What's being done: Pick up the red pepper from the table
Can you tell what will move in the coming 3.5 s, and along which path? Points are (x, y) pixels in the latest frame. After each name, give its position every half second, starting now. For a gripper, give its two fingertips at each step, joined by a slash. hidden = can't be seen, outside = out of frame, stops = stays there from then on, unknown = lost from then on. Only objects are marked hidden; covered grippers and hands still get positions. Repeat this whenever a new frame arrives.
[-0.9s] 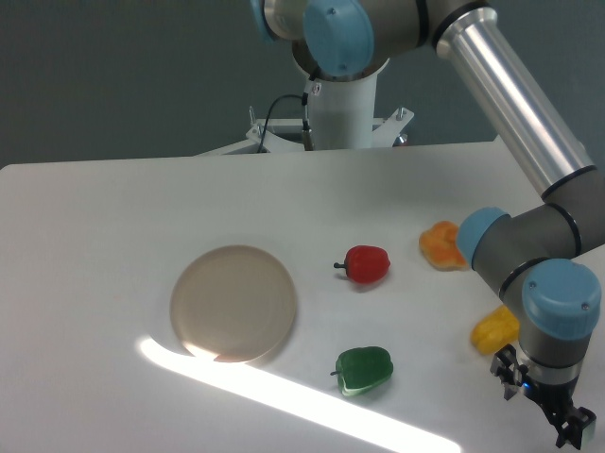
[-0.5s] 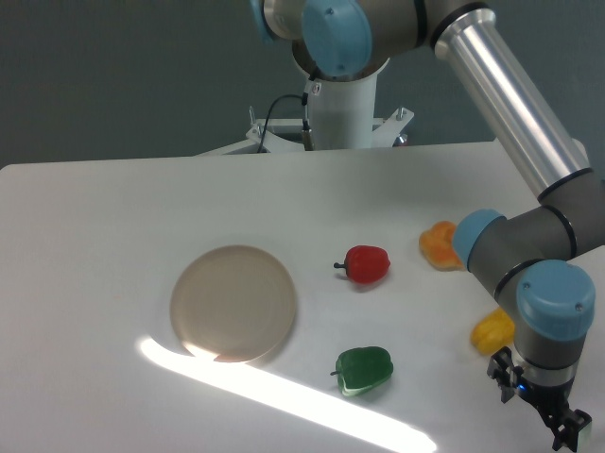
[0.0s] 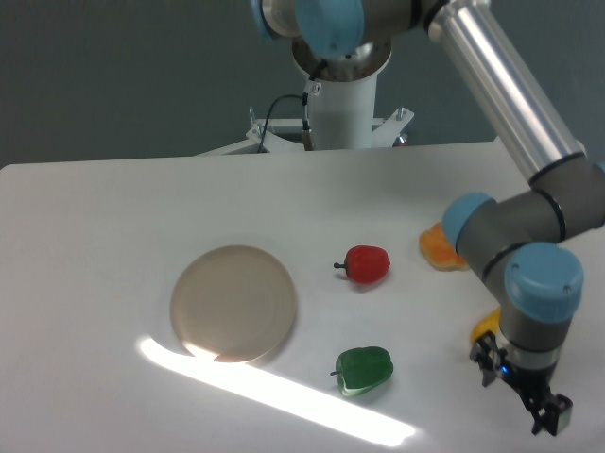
red pepper: (366, 264) (366, 264) (366, 264) (366, 264) (366, 264) (368, 266) (375, 273) (381, 280)
gripper: (538, 430)/(490, 384) (485, 340)/(449, 296) (414, 277)/(389, 236) (382, 274)/(361, 235) (373, 274)/(352, 236) (373, 280)/(352, 242) (373, 281)/(357, 252) (381, 284)/(372, 270)

